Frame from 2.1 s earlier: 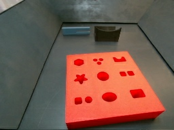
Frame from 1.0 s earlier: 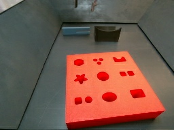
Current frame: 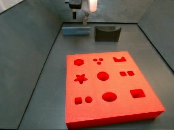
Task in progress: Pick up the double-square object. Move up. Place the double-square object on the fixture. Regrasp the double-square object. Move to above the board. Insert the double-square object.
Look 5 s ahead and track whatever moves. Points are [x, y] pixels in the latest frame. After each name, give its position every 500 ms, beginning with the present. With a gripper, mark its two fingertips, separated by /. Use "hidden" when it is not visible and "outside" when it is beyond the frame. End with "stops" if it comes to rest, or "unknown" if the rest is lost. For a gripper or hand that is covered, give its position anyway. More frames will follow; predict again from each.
blue double-square peg: [76, 31] [76, 31] [76, 31] [75, 31] [74, 28] [74, 21] [73, 12] [72, 4] [75, 3] [84, 9] [95, 9]
gripper: [85, 24]/[76, 20] [82, 33]/[75, 27] [80, 34]/[77, 32] [79, 33]/[76, 31] [78, 32]/[75, 30] [78, 25]/[75, 22] [78, 16]/[75, 14] [77, 4]/[74, 2] [81, 7]/[76, 5] [91, 11]/[84, 11] [100, 12]/[92, 12]

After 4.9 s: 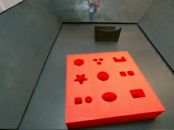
blue double-square peg: [93, 10] [103, 4] [109, 2] [111, 1] [111, 4] [110, 16] [109, 25] [109, 26] stops
gripper: [98, 12]/[91, 12] [107, 10]/[99, 10] [115, 4]/[107, 4] [115, 3]/[107, 4] [115, 5]/[106, 6] [113, 21]/[105, 21] [112, 30]/[105, 30] [117, 31]/[101, 30] [120, 19]/[102, 19] [123, 7]/[104, 7] outside

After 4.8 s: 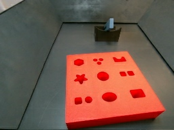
gripper: outside outside outside outside outside outside outside [123, 2]/[104, 1] [120, 17]/[102, 17] [118, 29]/[101, 29] [113, 27]/[106, 27]

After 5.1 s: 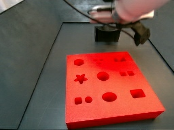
blue double-square peg: hidden [108, 1] [106, 0] hidden hidden [83, 1] [88, 2] [96, 5] [108, 14] [110, 27] [107, 40]
gripper: [113, 23]/[106, 23] [114, 7]/[105, 8] outside outside outside outside outside outside [116, 2]/outside [113, 23]/[101, 18] [106, 42]/[98, 35]

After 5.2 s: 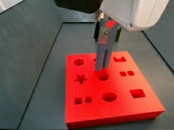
blue double-square peg: [106, 45] [115, 49] [124, 49] [129, 49] [132, 52] [133, 50] [134, 50] [134, 50] [129, 49] [131, 51] [144, 49]
gripper: [104, 45]/[97, 38] [113, 50]/[106, 42] [122, 47]/[115, 39] [126, 49]/[121, 42] [129, 51]/[123, 43] [130, 50]/[124, 42] [131, 49]/[125, 42] [131, 50]/[125, 42] [127, 49]/[122, 41] [129, 50]/[123, 42] [141, 48]/[134, 40]

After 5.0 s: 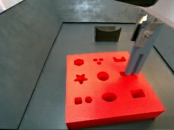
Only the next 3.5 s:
blue double-square peg: [144, 49] [142, 49] [139, 53] [141, 51] [140, 51] [137, 53] [133, 57] [130, 61]
gripper: [141, 48]/[134, 40] [138, 49]/[132, 40] [138, 54]/[131, 45] [140, 52]/[132, 43] [137, 52]/[131, 44] [135, 53]/[129, 45] [130, 58]/[125, 49] [128, 62]/[123, 53]

